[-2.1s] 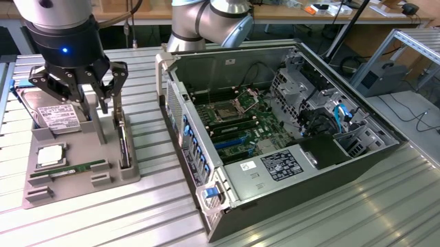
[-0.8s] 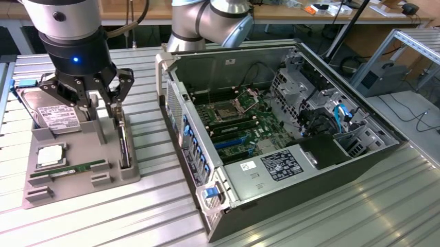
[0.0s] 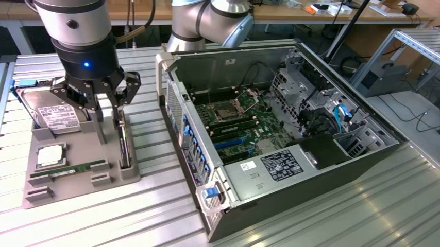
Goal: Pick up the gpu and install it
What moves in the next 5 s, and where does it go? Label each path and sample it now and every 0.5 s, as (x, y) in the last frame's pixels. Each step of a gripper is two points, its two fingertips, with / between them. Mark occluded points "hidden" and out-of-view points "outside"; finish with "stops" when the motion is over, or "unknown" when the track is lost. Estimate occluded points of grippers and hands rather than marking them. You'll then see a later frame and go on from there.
gripper: (116, 116)/(101, 118) (120, 118)/(106, 120) (123, 121)/(109, 123) (125, 124)/(111, 126) (128, 127)/(115, 129) (129, 128)/(114, 130) (132, 130)/(112, 133) (133, 134)/(113, 137) (132, 134)/(113, 136) (130, 134)/(115, 136) (127, 135)/(119, 136)

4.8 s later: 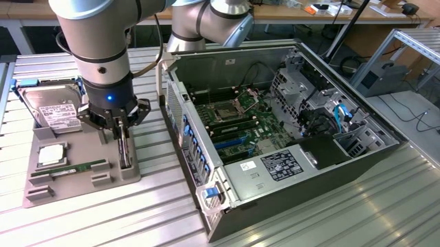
slim graphics card: (124, 144) (124, 144) (124, 144) (123, 142) (123, 140) (122, 139) (122, 137) (121, 136) (121, 134) stops
gripper: (127, 135)/(119, 136) (127, 135)/(119, 136) (127, 135)/(119, 136) (127, 133)/(118, 134) (126, 130)/(118, 131) (126, 128)/(117, 130) (126, 127)/(117, 128) (125, 125)/(116, 126) (125, 123)/(116, 124) (125, 121)/(116, 122) (124, 119)/(115, 120)

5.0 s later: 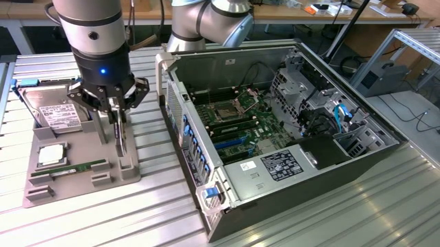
slim graphics card: (120, 132) (119, 130) (119, 129) (118, 127) (118, 126) (118, 125) (118, 124) (118, 122) (117, 121) stops
gripper: (124, 119)/(115, 120) (124, 117)/(115, 119) (124, 116)/(114, 117) (123, 115)/(114, 116) (123, 114)/(114, 115) (123, 112)/(113, 113) (123, 111)/(113, 112) (122, 109)/(113, 110) (122, 108)/(112, 109) stops

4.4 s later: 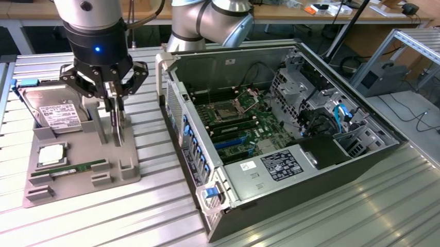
slim graphics card: (117, 121) (116, 119) (116, 117) (116, 116) (115, 114) (115, 112) (115, 111) (114, 109) (114, 108) stops
gripper: (122, 107)/(112, 108) (122, 105)/(112, 106) (121, 103)/(111, 104) (121, 102)/(111, 103) (121, 101)/(111, 102) (120, 100)/(110, 101) (120, 98)/(110, 99) (120, 96)/(110, 97) (119, 95)/(109, 96) stops

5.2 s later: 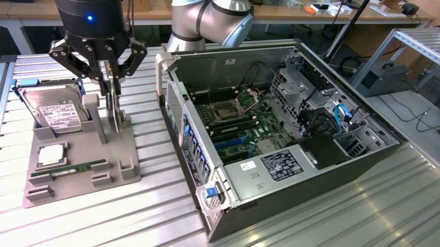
slim graphics card: (113, 104) (113, 102) (112, 101) (112, 100) (112, 99) (111, 98) (111, 96) (111, 95) (111, 94) stops
gripper: (119, 91)/(108, 92) (118, 90)/(108, 90) (118, 89)/(108, 90) (118, 88)/(108, 89) (118, 86)/(107, 87) (118, 85)/(107, 86) (117, 83)/(106, 84) (117, 82)/(106, 83) (117, 81)/(106, 81) stops

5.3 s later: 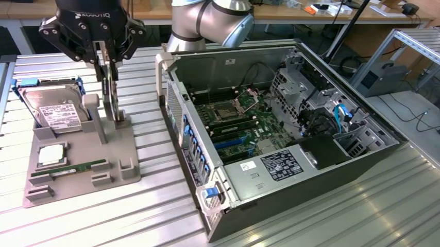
slim graphics card: (109, 91) (109, 89) (109, 87) (108, 86) (108, 84) (108, 83) (107, 81) (107, 79) (106, 77) (106, 75) (105, 73)
gripper: (116, 77)/(105, 78) (116, 75)/(105, 76) (115, 74)/(104, 75) (115, 72)/(104, 72) (115, 70)/(103, 71) (114, 69)/(103, 69) (114, 67)/(103, 68) (114, 65)/(102, 66) (114, 64)/(102, 65) (113, 61)/(101, 62) (112, 58)/(100, 58)

